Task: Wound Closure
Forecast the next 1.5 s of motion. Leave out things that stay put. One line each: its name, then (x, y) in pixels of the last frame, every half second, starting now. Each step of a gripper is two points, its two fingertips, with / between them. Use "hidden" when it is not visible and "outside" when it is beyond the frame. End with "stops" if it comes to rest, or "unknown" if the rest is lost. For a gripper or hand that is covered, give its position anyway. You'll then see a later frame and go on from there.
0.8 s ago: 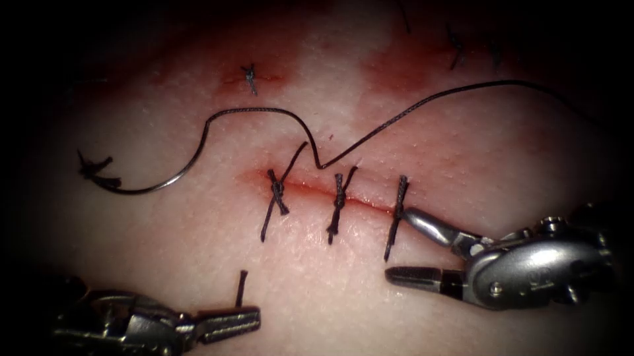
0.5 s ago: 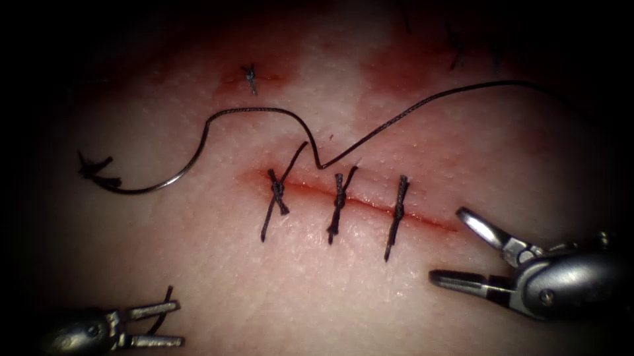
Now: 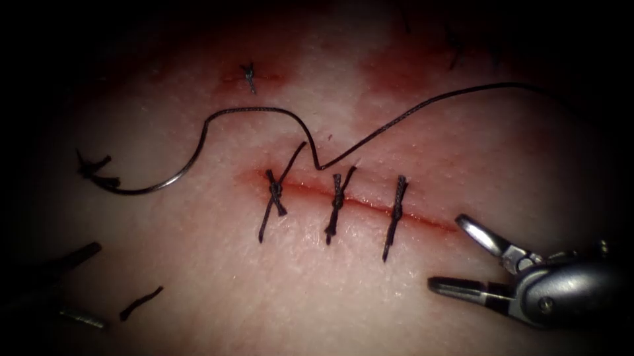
left gripper: (99, 246)/(106, 325) (58, 178)/(75, 266) (206, 173)/(211, 252) (261, 171)/(261, 247)
right gripper: (457, 219)/(429, 284) (440, 230)/(429, 301) (474, 203)/(471, 277) (484, 193)/(485, 268)

